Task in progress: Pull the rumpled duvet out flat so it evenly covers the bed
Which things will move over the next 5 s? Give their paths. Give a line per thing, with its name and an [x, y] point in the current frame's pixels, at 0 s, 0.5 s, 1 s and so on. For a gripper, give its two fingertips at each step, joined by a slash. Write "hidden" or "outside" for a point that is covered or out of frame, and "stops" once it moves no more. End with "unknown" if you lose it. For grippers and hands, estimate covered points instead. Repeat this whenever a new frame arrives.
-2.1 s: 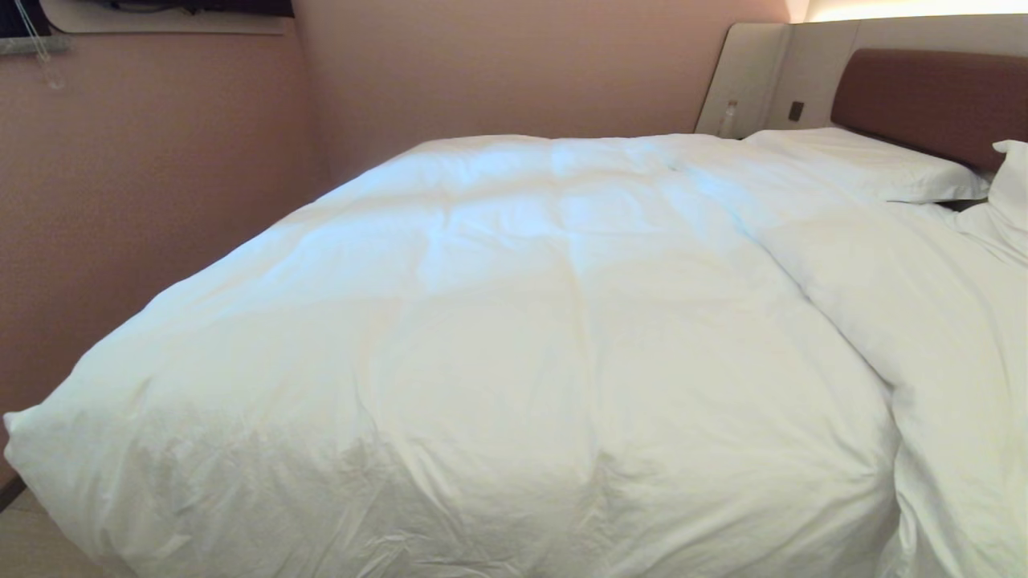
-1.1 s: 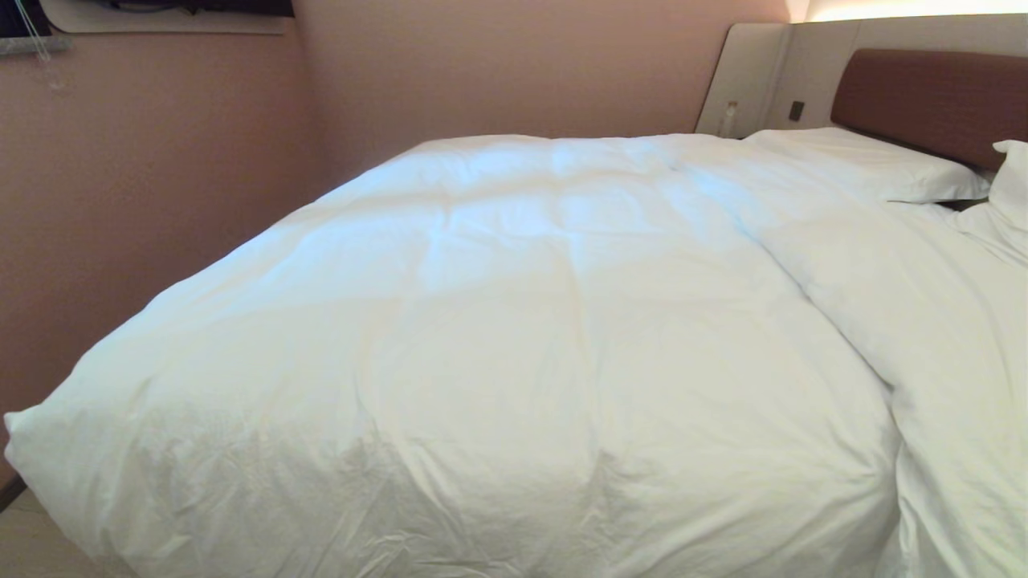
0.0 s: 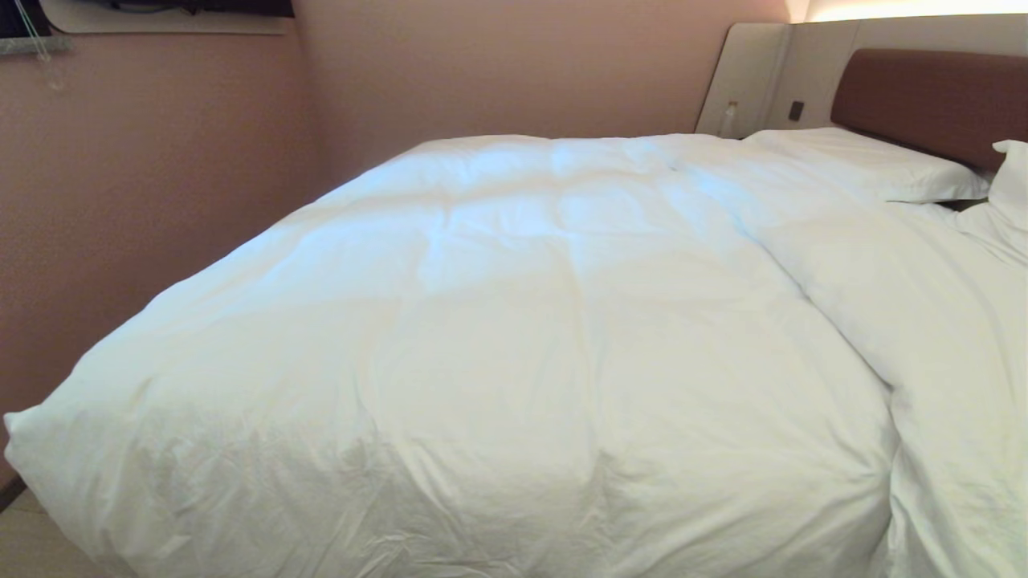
robot's right gripper: outside outside outside outside outside outside outside outside [982, 377]/[983, 377] [962, 349]/[962, 349] [982, 418]/[982, 418]

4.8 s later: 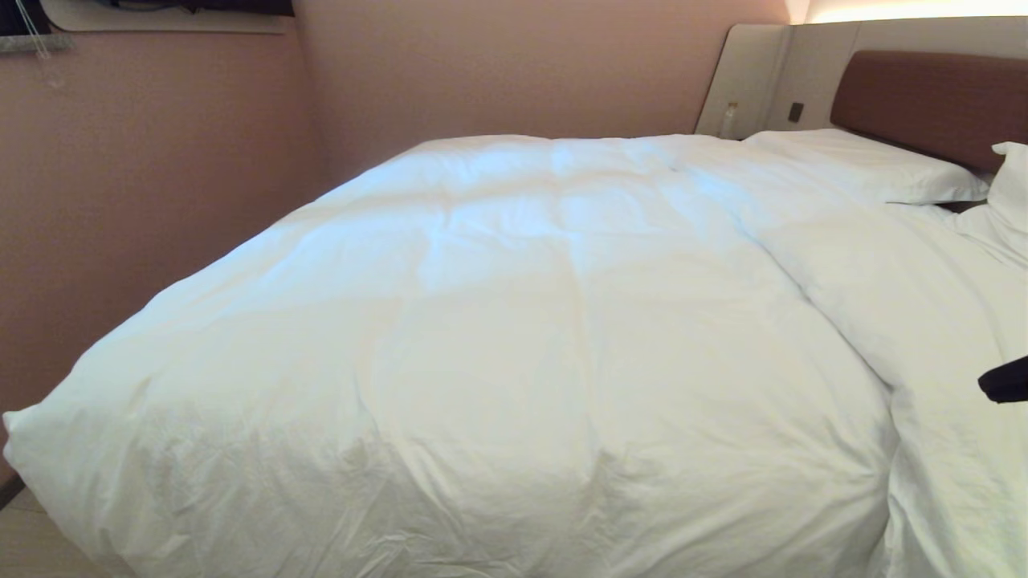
robot's right gripper: [986, 386]/[986, 386] [971, 502]/[972, 502] [997, 523]/[997, 523] [982, 516]/[982, 516] [982, 502]/[982, 502] [963, 500]/[986, 492] [933, 521]/[980, 498] [899, 539]/[951, 515] [900, 519]/[931, 506] [919, 503]/[920, 503] [969, 513]/[970, 513]

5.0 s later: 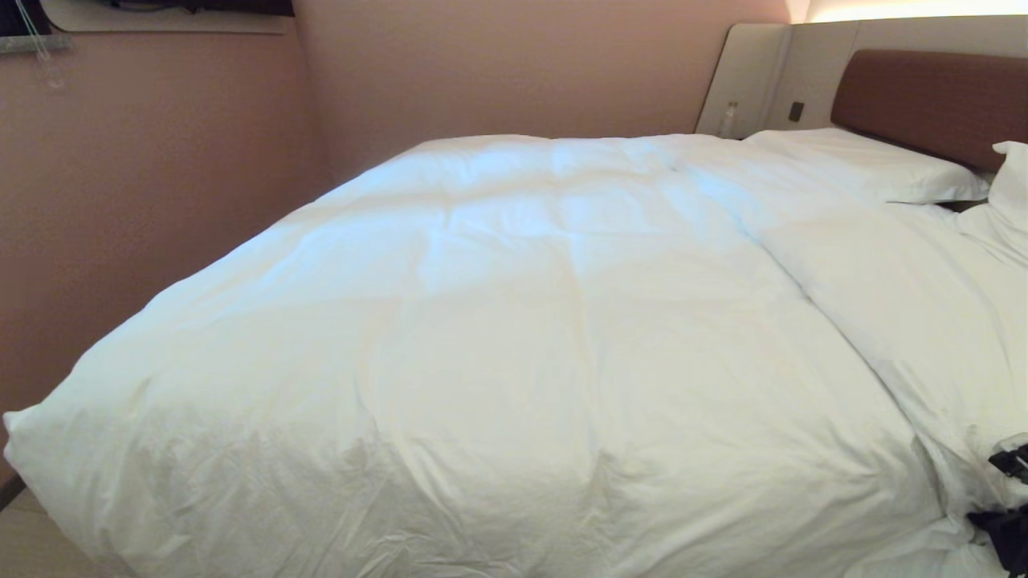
robot's right gripper: [969, 513]/[970, 513] [973, 531]/[973, 531] [967, 549]/[968, 549] [968, 570]/[969, 570] [968, 574]/[968, 574] outside/[979, 573] [968, 570]/[1023, 539] outside outside outside outside

